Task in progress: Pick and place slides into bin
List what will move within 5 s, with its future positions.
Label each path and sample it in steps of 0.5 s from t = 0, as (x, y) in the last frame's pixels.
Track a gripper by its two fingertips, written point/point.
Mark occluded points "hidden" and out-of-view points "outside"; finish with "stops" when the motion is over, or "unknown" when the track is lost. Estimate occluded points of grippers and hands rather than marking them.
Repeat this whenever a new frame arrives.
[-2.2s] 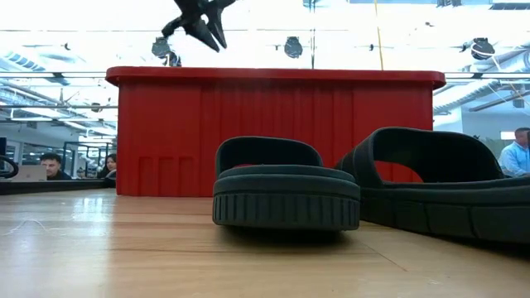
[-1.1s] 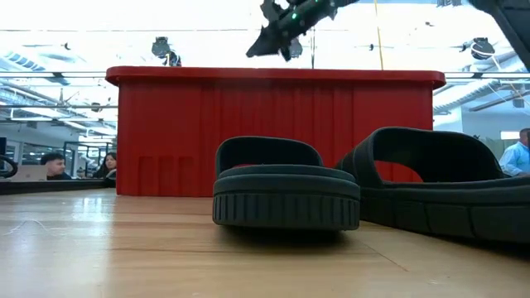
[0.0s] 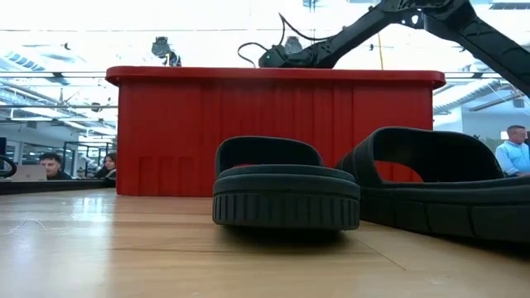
dark slide: hidden hidden hidden hidden hidden hidden hidden (288, 101) (323, 102) (357, 103) hidden
right gripper: (253, 126)/(251, 122) (258, 137)/(257, 133) (262, 147)/(260, 142) (263, 157)/(262, 153) (260, 155)/(258, 152) (255, 139)/(253, 137) (265, 101)/(264, 98) (293, 100)/(291, 98) (323, 103)/(320, 101) (352, 105)/(349, 105) (363, 117)/(359, 117)

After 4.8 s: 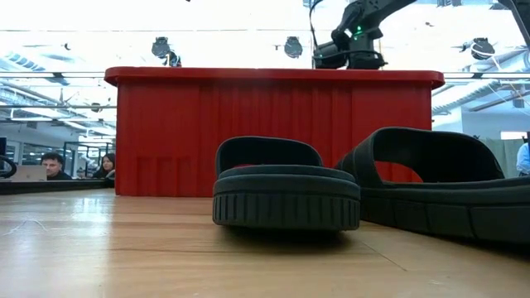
right gripper: (362, 117)/(359, 116) (364, 118)/(360, 118) (364, 118)/(355, 117) (358, 114)/(348, 112) (349, 109)/(339, 106) (328, 97)/(321, 93) (323, 65)/(319, 61) outside outside outside outside

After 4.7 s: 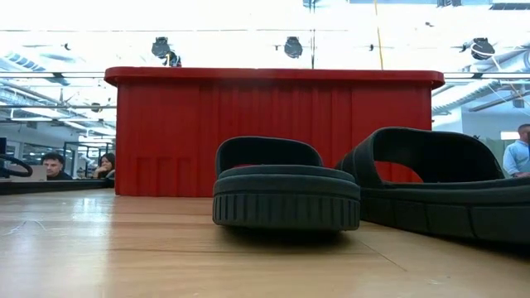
black slide with ribbed sole: (285, 185) (284, 184) (282, 184) (279, 184) (267, 185) (255, 185) (237, 185) (240, 184) (249, 184) (259, 184) (264, 184)
left gripper: outside outside outside (237, 141)/(241, 134) (241, 144)/(245, 137) (245, 147)/(249, 141) (238, 152)/(243, 146) (246, 156)/(251, 149) (253, 157)/(258, 150) (260, 161)/(264, 154) (259, 168)/(262, 162)

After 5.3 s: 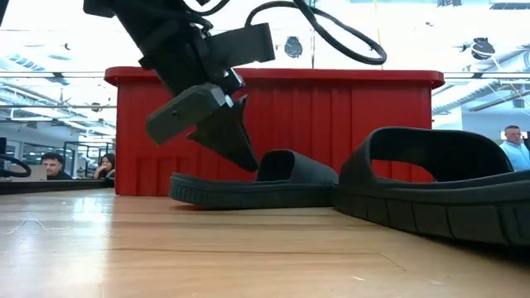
black slide with ribbed sole: (264, 184) (264, 184) (264, 184) (275, 183) (281, 183) (280, 174) (277, 125) (274, 76) (272, 46) hidden hidden
left gripper: (253, 171)/(258, 167) (262, 158)/(269, 142) (277, 154)/(282, 137) (286, 156)/(289, 142) (291, 158)/(294, 145) (288, 150)/(293, 138) (285, 98)/(289, 89) (282, 47)/(286, 40) (280, 17)/(283, 10) outside outside

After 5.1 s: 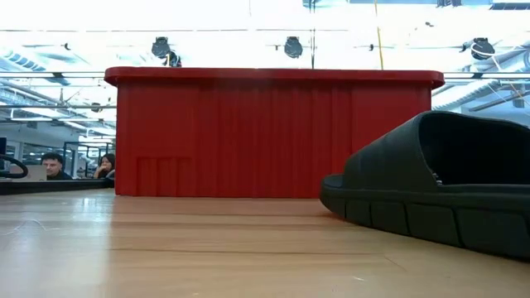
right gripper: outside outside outside outside outside (356, 13)/(354, 8) (349, 32)/(346, 27) (336, 63)/(333, 59) (324, 94)/(321, 91) (319, 106)/(316, 103) (320, 105)/(316, 103)

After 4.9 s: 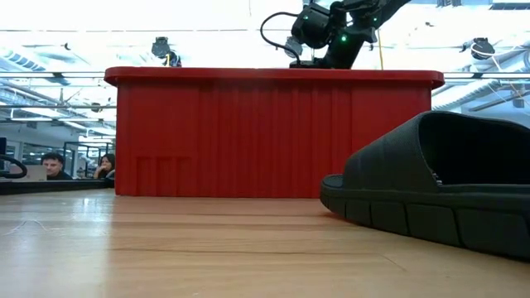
right gripper: (320, 105)/(316, 103) (320, 105)/(316, 102) (321, 105)/(315, 102) (322, 93)/(316, 89) (325, 82)/(320, 77) (322, 96)/(317, 91) (319, 115)/(313, 110) (316, 120)/(311, 115) (316, 119)/(310, 115) (324, 110)/(317, 107) (328, 104)/(321, 101)

